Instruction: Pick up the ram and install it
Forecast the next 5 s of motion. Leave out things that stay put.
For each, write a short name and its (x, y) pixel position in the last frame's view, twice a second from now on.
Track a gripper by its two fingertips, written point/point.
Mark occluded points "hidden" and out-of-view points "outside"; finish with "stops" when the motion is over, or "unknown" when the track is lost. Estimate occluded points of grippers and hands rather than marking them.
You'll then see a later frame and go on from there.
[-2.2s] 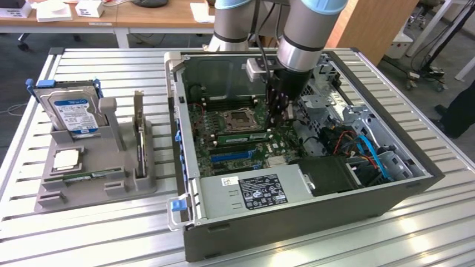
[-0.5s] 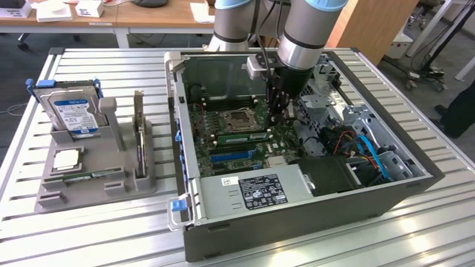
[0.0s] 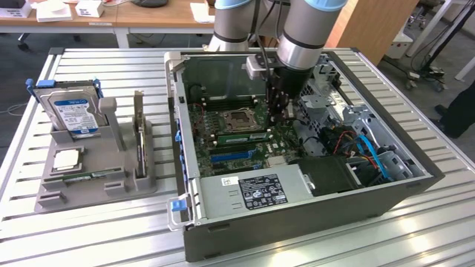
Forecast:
gripper: (271, 123)/(271, 123) (269, 124)/(269, 124) (266, 124)/(266, 124) (262, 124)/(262, 124) (257, 125)/(257, 125) (253, 125)/(253, 125) (249, 125)/(249, 125) (243, 126)/(243, 126) (239, 126)/(239, 126) stops

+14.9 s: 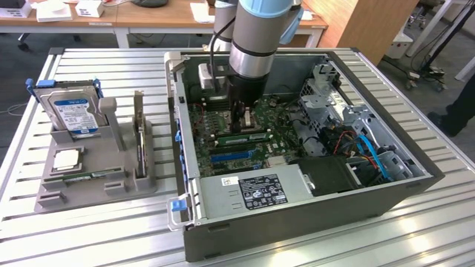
gripper: (234, 131)/(234, 132) (235, 129)/(235, 129) (235, 128)/(235, 128) (235, 126)/(235, 126) (236, 124)/(236, 124) (236, 123)/(236, 123) (237, 123)/(237, 123) (243, 123)/(243, 123) (248, 122)/(248, 122) stops

